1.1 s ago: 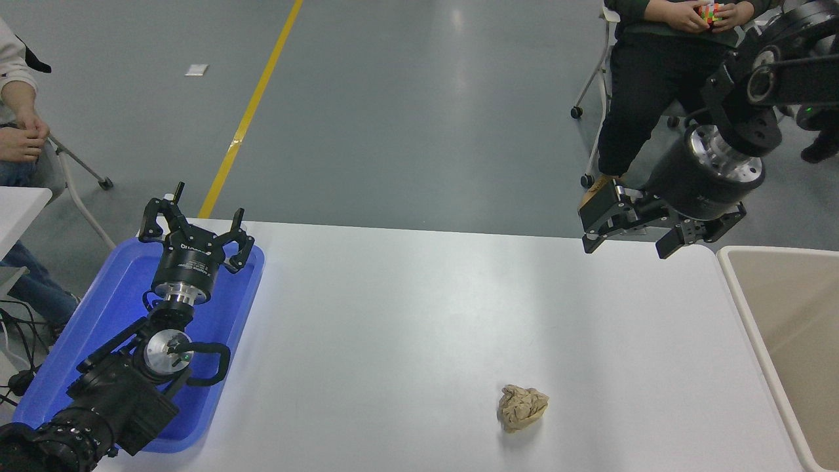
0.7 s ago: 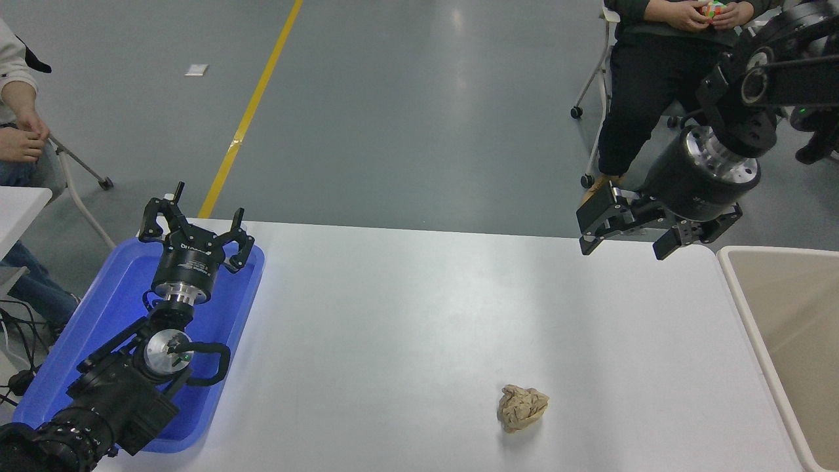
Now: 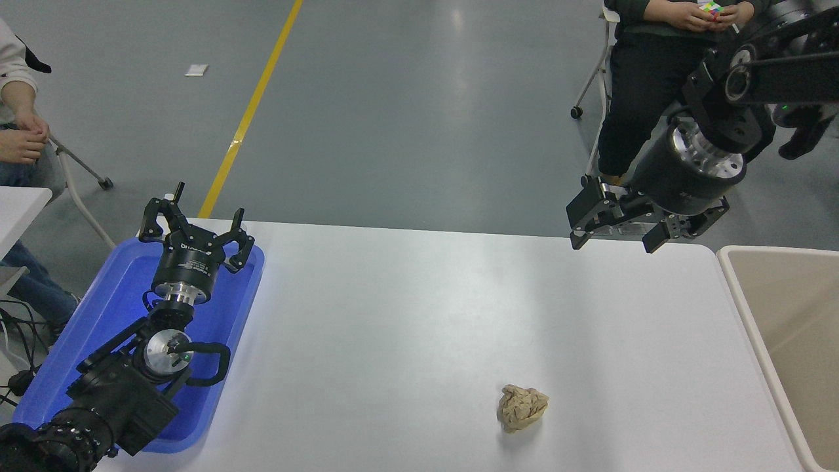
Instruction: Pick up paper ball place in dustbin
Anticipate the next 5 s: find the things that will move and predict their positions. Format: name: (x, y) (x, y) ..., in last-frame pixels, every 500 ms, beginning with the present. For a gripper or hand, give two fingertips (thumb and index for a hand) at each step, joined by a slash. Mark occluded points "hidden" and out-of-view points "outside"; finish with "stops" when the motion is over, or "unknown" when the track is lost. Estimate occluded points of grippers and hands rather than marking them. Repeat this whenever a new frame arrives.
crumpled brown paper ball: (523, 408) (523, 408) (523, 408) (523, 408) (523, 408) (523, 408) (524, 408) (530, 406) (533, 384) (533, 310) (544, 223)
multicoloured puzzle cube: (709, 10) (709, 12) (712, 12) (713, 16) (709, 18) (709, 13) (705, 44) (705, 85) (693, 132) (682, 142) hidden
left hand of cube holder: (707, 12)/(712, 24) (706, 11)/(713, 24) (708, 10)/(715, 24) (705, 13)/(708, 25) (703, 12)/(708, 26) (705, 13)/(708, 25) (699, 34)/(698, 53) (684, 64)/(679, 83) (663, 93)/(658, 108) (665, 101)/(658, 117) outside
right hand of cube holder: (717, 10)/(716, 22) (717, 10)/(716, 22) (719, 9)/(717, 23) (721, 12)/(717, 27) (717, 13)/(715, 29) (718, 11)/(714, 25) (714, 37)/(708, 56) (707, 77)/(701, 98) (688, 124)/(683, 141) (679, 135)/(671, 151) outside
robot's right gripper: (579, 242)/(646, 245) (564, 228)/(628, 232) (533, 261)/(593, 265) (509, 338)/(564, 339) (496, 372)/(547, 375) (498, 385)/(548, 391) (503, 398)/(554, 402) (521, 405)/(545, 403) (526, 379)/(526, 379) (526, 294)/(526, 294) (535, 206)/(535, 206)

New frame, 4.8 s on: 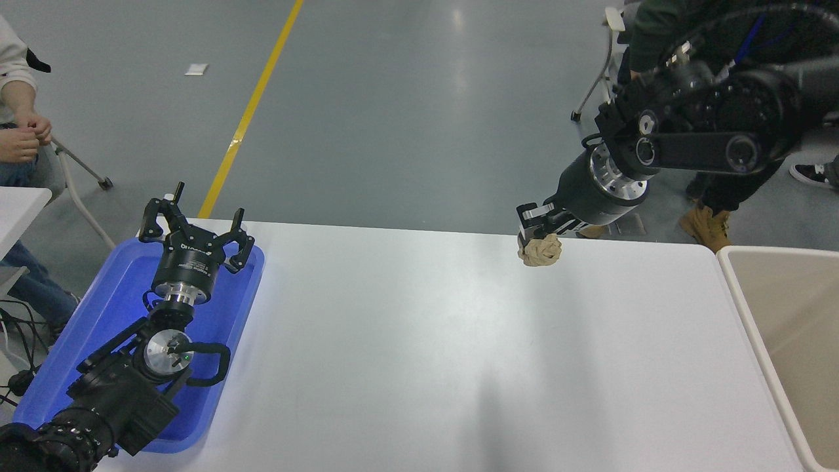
crumpled brown paper ball: (539, 248) (552, 180) (621, 138) (765, 144) hidden hidden hidden hidden hidden hidden hidden
multicoloured puzzle cube: hidden (737, 149) (735, 155) (734, 159) (733, 160) (735, 158) (735, 156) (730, 159) (716, 159) (711, 136) (707, 152)
left hand of cube holder: outside outside (673, 115)/(666, 128) (673, 111)/(665, 128) (673, 109)/(665, 128) (673, 108)/(665, 127) (673, 108)/(665, 127) (673, 108)/(665, 127) (683, 110)/(675, 131) (714, 124)/(708, 147) (712, 140)/(703, 164)
right hand of cube holder: outside (745, 149)/(718, 156) (748, 156)/(723, 160) (749, 161)/(724, 163) (748, 161)/(723, 164) (750, 158)/(725, 162) (751, 158)/(725, 161) (746, 160)/(720, 165) (729, 157)/(709, 166) (715, 132)/(708, 151) (713, 147)/(704, 165)
robot's right gripper: (533, 240)/(533, 240) (546, 162)/(546, 162) (615, 108)/(615, 108) (796, 119)/(796, 119) outside outside outside outside outside (800, 94)/(824, 141) (770, 36)/(726, 92)

